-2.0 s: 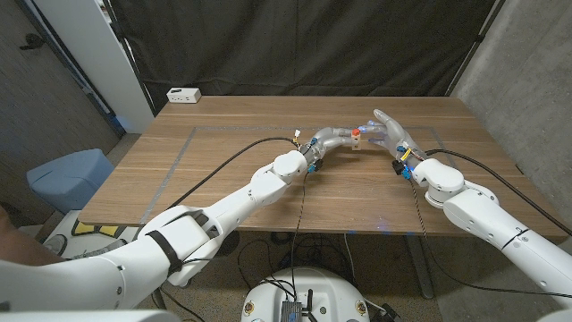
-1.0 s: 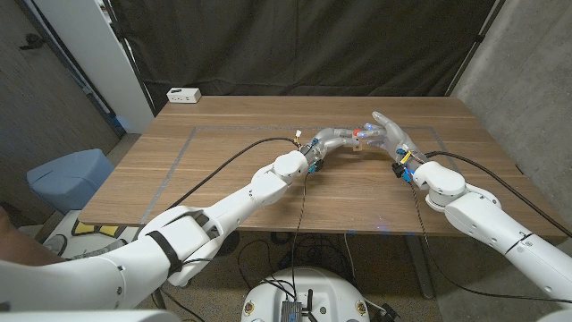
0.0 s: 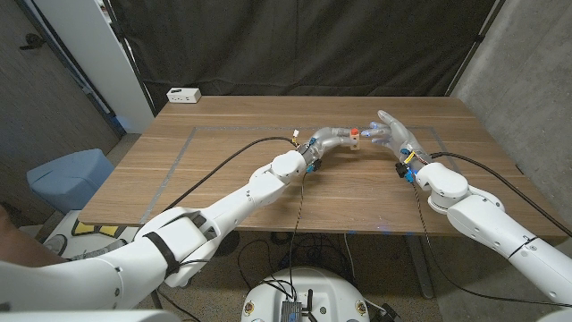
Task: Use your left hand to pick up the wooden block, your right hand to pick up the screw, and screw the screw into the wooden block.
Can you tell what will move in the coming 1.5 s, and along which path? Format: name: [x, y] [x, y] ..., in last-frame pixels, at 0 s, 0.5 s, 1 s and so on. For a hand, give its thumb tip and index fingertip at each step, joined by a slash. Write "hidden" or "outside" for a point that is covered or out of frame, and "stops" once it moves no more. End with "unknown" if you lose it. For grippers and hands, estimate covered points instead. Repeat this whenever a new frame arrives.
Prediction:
right robot hand: [372, 140]/[361, 133] [375, 137]/[365, 128] [378, 134]/[367, 123] [377, 133]/[371, 118]

